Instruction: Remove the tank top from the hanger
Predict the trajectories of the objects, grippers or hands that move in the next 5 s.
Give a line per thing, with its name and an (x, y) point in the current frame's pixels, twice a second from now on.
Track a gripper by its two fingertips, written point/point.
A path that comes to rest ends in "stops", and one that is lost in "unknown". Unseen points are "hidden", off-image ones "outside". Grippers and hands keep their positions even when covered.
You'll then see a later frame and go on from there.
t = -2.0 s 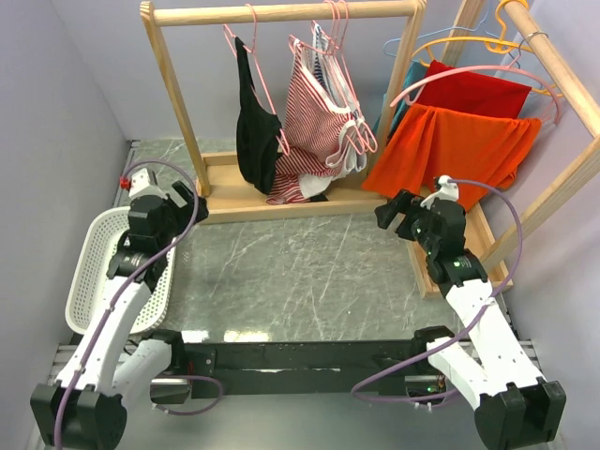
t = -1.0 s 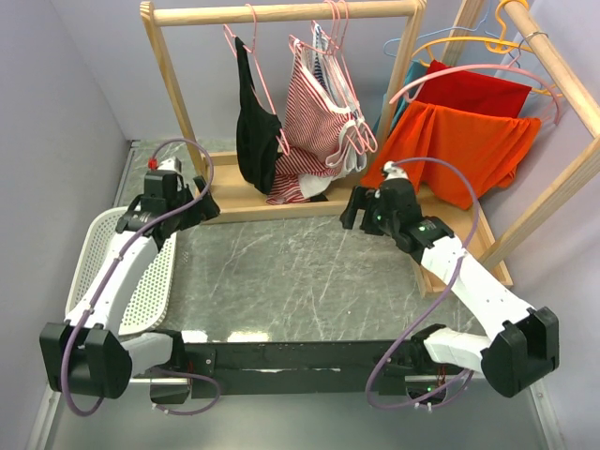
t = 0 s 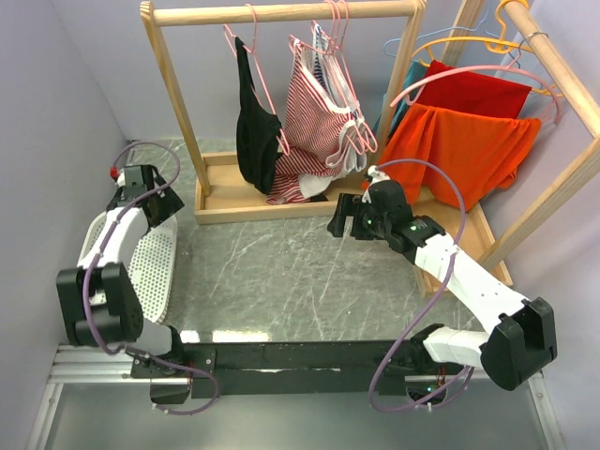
white perforated basket: (125, 265) (126, 253) (134, 214) stops
robot's left gripper: (150, 228)/(176, 208) (147, 205)/(170, 186) (155, 170)/(176, 153) (163, 174)/(188, 157) (197, 190)/(226, 180) (197, 194)/(226, 183) (202, 196)/(230, 186) (202, 199)/(231, 190) stops
robot's right gripper: (330, 227)/(358, 229) (333, 230)/(361, 232) (334, 230)/(362, 232) (340, 219)/(369, 216) (314, 208)/(340, 198) (277, 131)/(306, 123) (265, 134)/(283, 128) (266, 116)/(275, 113) (269, 119)/(272, 118) stops

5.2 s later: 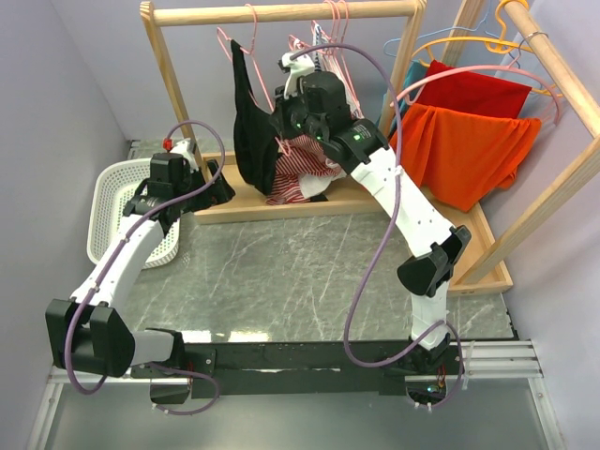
black tank top: (254, 132) (257, 131) (262, 144) (270, 167) (284, 204) (297, 237) (296, 234) stops
pink wire hanger: (255, 82) (259, 79) (262, 93) (268, 119) (285, 168) (301, 212) (299, 208) (298, 205) (299, 205) (300, 205) (302, 211)
robot's left gripper: (205, 200)/(234, 192) (206, 201)/(234, 193) (205, 201)/(234, 193) (197, 196)/(227, 186) (189, 186)/(219, 178) (217, 193)/(245, 192) (249, 213)/(274, 210) (254, 197)/(277, 194) (265, 192)/(272, 191) (258, 190)/(258, 190) (246, 189)/(246, 189)
robot's right gripper: (271, 119)/(271, 119) (274, 110)/(274, 109) (285, 99)/(285, 99) (317, 146)/(317, 146) (349, 200)/(349, 200) (333, 230)/(334, 230) (330, 221)/(330, 221) (328, 224)/(328, 224) (327, 225)/(327, 225) (331, 223)/(331, 223) (333, 234)/(333, 234)

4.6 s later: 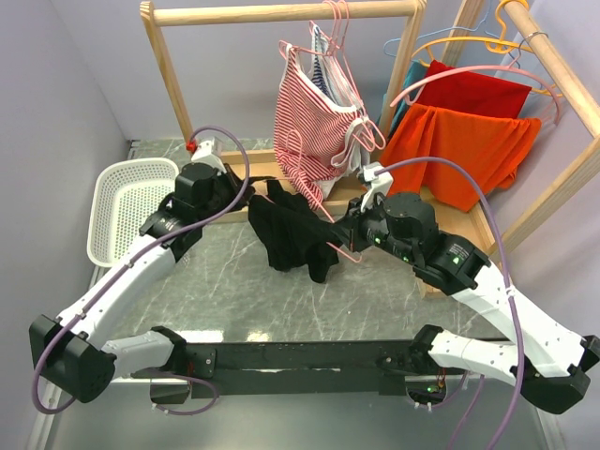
black tank top: (292, 229) (293, 232) (292, 232) (292, 232) (273, 222) stops
pink wire hanger: (301, 205) (302, 213) (303, 217) (302, 219) (277, 230) stops
robot's left gripper: (252, 188)/(252, 188) (253, 194)/(253, 194) (246, 193)/(246, 193) (247, 195)/(247, 195) (214, 184)/(214, 184) (219, 193)/(219, 193) (226, 202)/(226, 202) (225, 197)/(225, 197) stops
robot's right gripper: (333, 225)/(333, 225) (332, 236)/(332, 236) (332, 240)/(333, 240) (335, 242)/(335, 242) (345, 255)/(345, 255) (310, 257)/(324, 250) (276, 214)/(285, 214) (271, 194)/(279, 196) (280, 199)/(289, 202) (282, 198)/(290, 201) (280, 202)/(285, 203)

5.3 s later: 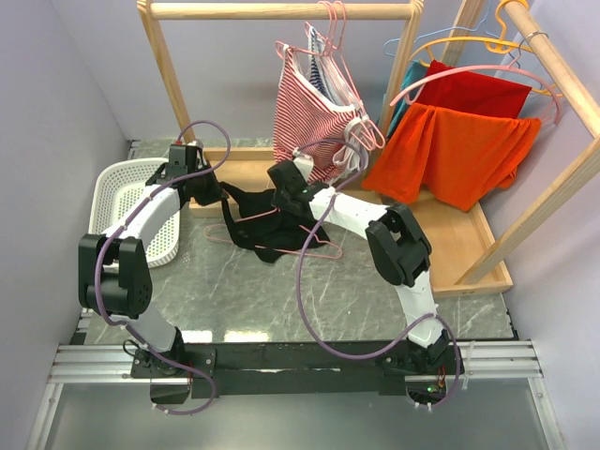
black tank top: (273, 224) (272, 229) (274, 232) (265, 234) (273, 233) (276, 234) (280, 235) (281, 236) (283, 237) stops
pink wire hanger: (275, 231) (282, 238) (300, 229) (307, 227) (304, 230) (304, 229) (309, 233) (306, 232) (299, 223) (294, 217) (292, 217)
robot's left gripper: (227, 196)/(227, 196) (226, 205)/(227, 205) (223, 213)/(223, 213) (215, 230)/(215, 230) (237, 215)/(238, 214) (213, 223)/(241, 212) (232, 203)/(253, 200) (273, 218)/(280, 227) (290, 230)/(290, 230) (283, 223)/(283, 223) (281, 226)/(281, 226)
robot's right gripper: (280, 201)/(280, 201) (285, 203)/(285, 203) (305, 195)/(305, 195) (316, 194)/(316, 194) (316, 199)/(316, 199) (319, 195)/(319, 195) (327, 200)/(327, 200) (321, 201)/(321, 201) (322, 199)/(322, 199) (322, 202)/(340, 205) (327, 237)/(339, 240)

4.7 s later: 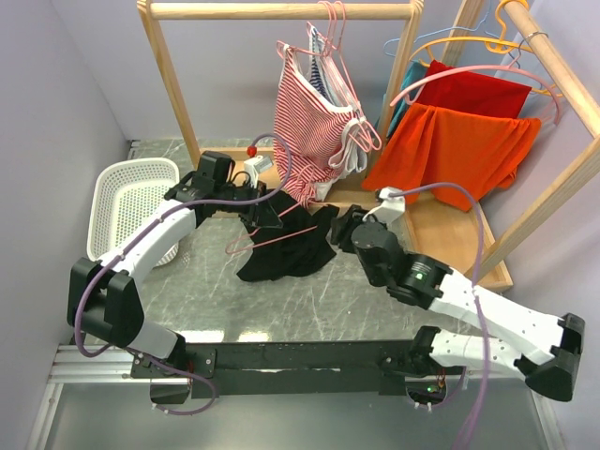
pink wire hanger: (292, 217) (291, 217) (291, 217) (285, 216) (280, 214) (290, 225) (296, 230) (302, 237) (307, 237) (311, 232) (313, 226)
robot's left gripper: (282, 224)/(282, 225) (281, 226)/(281, 226) (280, 226)/(280, 226) (276, 229)/(276, 229) (265, 219)/(265, 220) (274, 231)/(274, 231) (279, 239)/(279, 240) (281, 239)/(281, 239) (284, 223)/(285, 224) (267, 209)/(284, 216) (225, 185)/(253, 183)
robot's right gripper: (333, 220)/(348, 223) (323, 226)/(335, 229) (324, 220)/(324, 220) (357, 210)/(357, 210) (348, 240)/(350, 240) (338, 221)/(366, 216) (322, 232)/(345, 216) (330, 232)/(333, 229) (335, 236)/(335, 236) (337, 231)/(337, 231) (343, 227)/(343, 227)

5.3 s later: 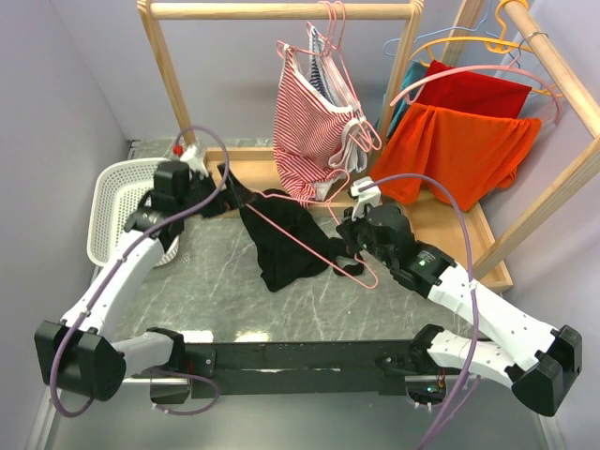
pink wire hanger: (314, 223) (311, 221) (309, 222) (306, 229) (305, 227) (308, 206) (290, 153) (279, 111) (278, 117) (276, 128) (276, 133)
robot's left gripper: (230, 205)/(254, 196) (250, 217)/(266, 203) (273, 205)/(273, 205) (279, 209)/(280, 208) (282, 213)/(287, 207) (253, 206)/(273, 195) (226, 207)/(252, 197) (228, 211)/(254, 203) (254, 208)/(276, 203) (267, 188)/(284, 181) (275, 177)/(285, 171)
robot's right gripper: (339, 227)/(339, 227) (335, 224)/(335, 224) (333, 229)/(333, 229) (325, 243)/(325, 243) (316, 253)/(316, 253) (322, 221)/(322, 221) (298, 165)/(298, 165) (291, 114)/(291, 114) (284, 126)/(284, 126) (286, 140)/(286, 140) (284, 151)/(284, 151)

